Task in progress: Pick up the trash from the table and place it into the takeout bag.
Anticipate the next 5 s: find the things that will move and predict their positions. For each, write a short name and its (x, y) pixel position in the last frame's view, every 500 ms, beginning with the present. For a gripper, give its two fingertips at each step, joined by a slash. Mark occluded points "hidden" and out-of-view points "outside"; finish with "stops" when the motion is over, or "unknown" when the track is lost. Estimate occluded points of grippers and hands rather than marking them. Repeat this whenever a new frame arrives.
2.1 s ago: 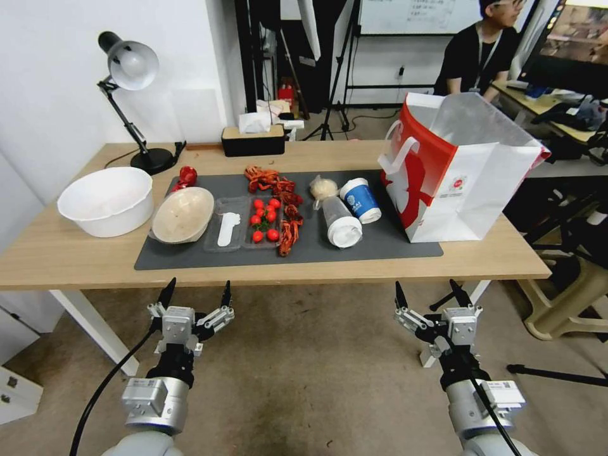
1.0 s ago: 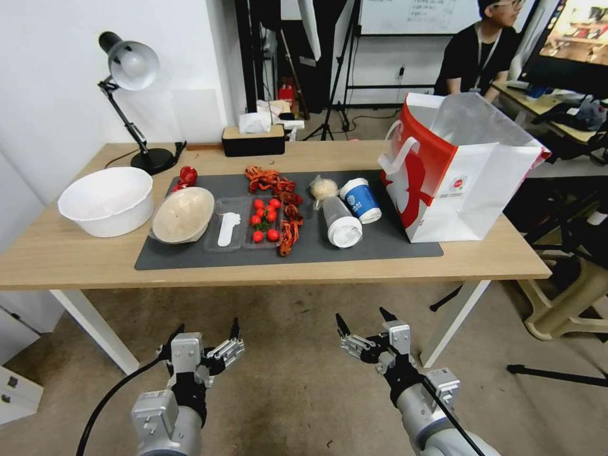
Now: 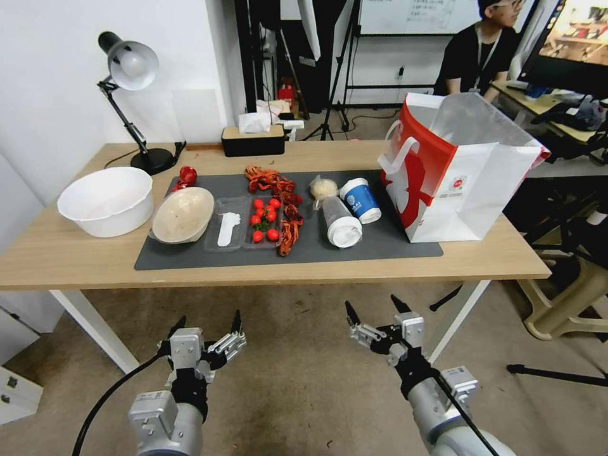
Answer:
clear plastic cup with white lid: (341, 222) (341, 222) (341, 222) (341, 222) (342, 221) (343, 221) (344, 219) (372, 152) (438, 92) hidden hidden
robot's left gripper: (187, 317)/(238, 311) (191, 312)/(241, 305) (184, 314)/(234, 307) (183, 313)/(232, 304) (175, 315)/(226, 305) (176, 316)/(226, 307) (176, 314)/(227, 305) (173, 314)/(225, 305) (170, 314)/(222, 304) stops
robot's right gripper: (392, 295)/(348, 301) (405, 264)/(359, 271) (399, 219)/(359, 226) (375, 203)/(338, 209) (364, 213)/(327, 219) (365, 220)/(328, 226) (360, 226)/(333, 230) (383, 162)/(349, 168) (465, 97)/(426, 99) (493, 103)/(450, 101) (477, 104)/(429, 104)

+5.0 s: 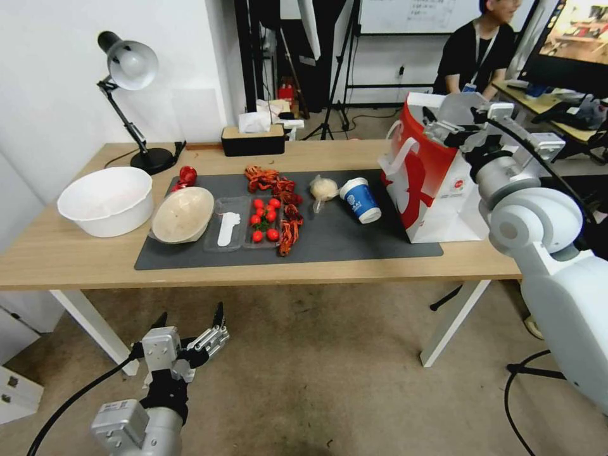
robot's right gripper: (477, 104)/(429, 104) (419, 150)/(375, 155) (416, 230)/(372, 235) (419, 246)/(374, 250) (412, 244)/(368, 247) (394, 212)/(353, 216) (378, 192)/(340, 197) (378, 190)/(342, 197) (381, 201)/(345, 209) (381, 205)/(346, 212) (382, 207)/(348, 213)

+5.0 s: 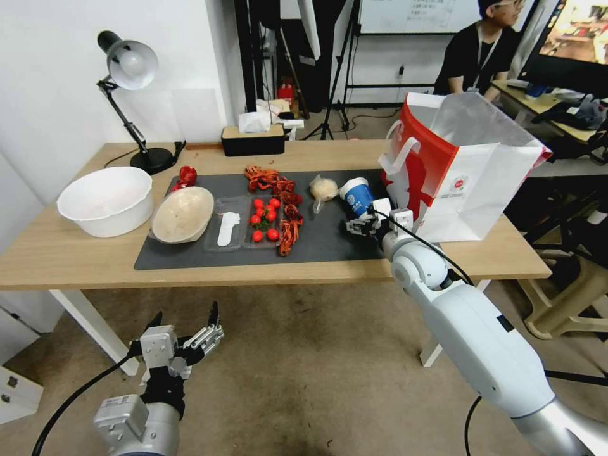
blue paper cup: (360, 199) (360, 199) (360, 198) (366, 181) (379, 144) (457, 60) (486, 73) hidden hidden hidden hidden
robot's right gripper: (382, 207)/(348, 213) (382, 206)/(349, 211) (373, 206)/(356, 209) (369, 200)/(366, 200) (383, 168)/(381, 169) (411, 117)/(406, 119) (499, 90)/(479, 91) (504, 96)/(457, 100) (465, 108)/(413, 114) (421, 165)/(374, 173) (428, 230)/(382, 230)

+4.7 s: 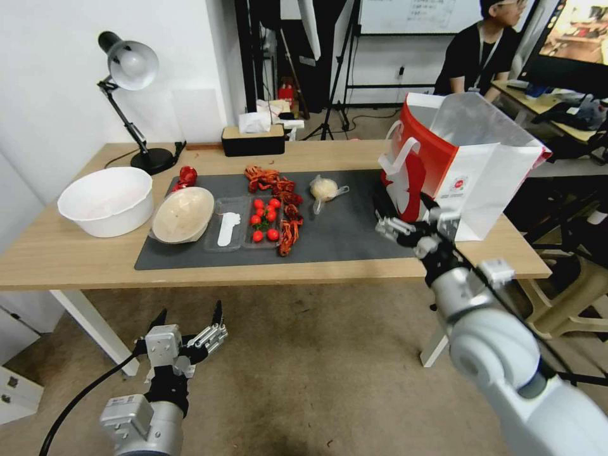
robot's right gripper: (422, 190)/(376, 194) (427, 247)/(382, 247) (415, 250)/(371, 251) (393, 221)/(352, 225) (379, 187)/(341, 192) (370, 165)/(333, 168) (363, 163)/(328, 167) (357, 180)/(325, 186) (352, 180)/(321, 188) (347, 181)/(318, 189) (346, 181)/(318, 190)

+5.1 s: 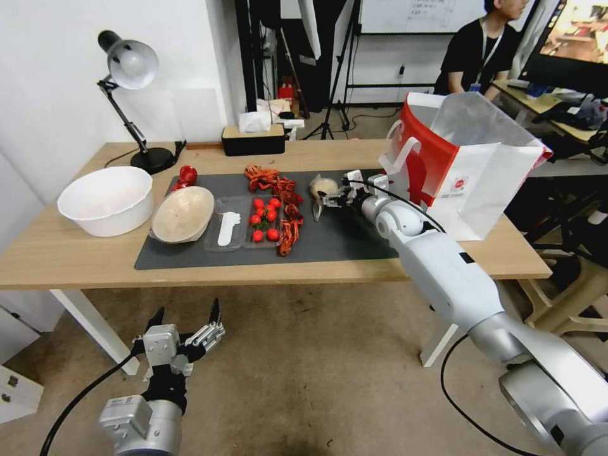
plastic-wrapped bun: (324, 190) (325, 189) (325, 188) (324, 188) (324, 188) (324, 187) (335, 178) (384, 129) (432, 79) (459, 74) hidden
robot's right gripper: (347, 181)/(318, 190) (348, 182)/(320, 191) (340, 181)/(313, 191) (340, 183)/(313, 193) (336, 183)/(309, 192) (333, 184)/(313, 191) (331, 188)/(326, 189) (345, 143)/(342, 144) (428, 72)/(423, 73) (476, 78)/(465, 79) (490, 82)/(449, 85)

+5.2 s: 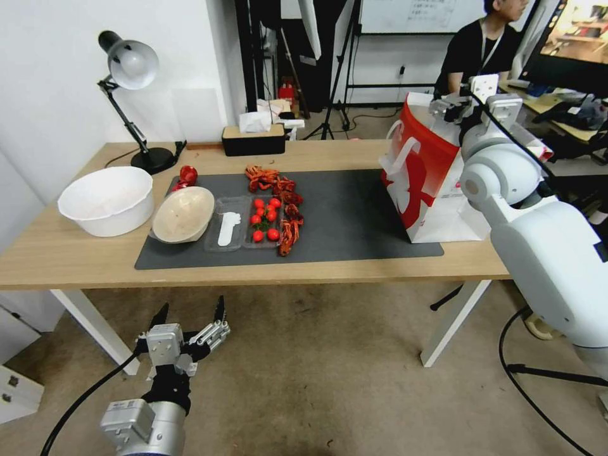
beige paper bowl: (183, 216) (183, 216) (183, 216) (183, 216) (183, 216) (183, 216) (183, 216) (183, 216) (187, 214) (194, 211) (201, 209)
robot's left gripper: (169, 304)/(222, 297) (169, 304)/(221, 296) (166, 304)/(219, 296) (167, 303)/(220, 296) (169, 300)/(221, 293) (162, 284)/(212, 275) (141, 279)/(176, 252) (147, 259)/(173, 230) (152, 254)/(177, 225) (161, 249)/(180, 225) (180, 231)/(186, 223)
robot's right gripper: (490, 83)/(439, 86) (481, 84)/(429, 88) (420, 103)/(378, 105) (417, 165)/(376, 173) (437, 240)/(393, 246) (430, 274)/(387, 278) (404, 266)/(364, 275) (410, 269)/(368, 277) (411, 270)/(370, 278) (413, 270)/(371, 278) (418, 272)/(376, 278)

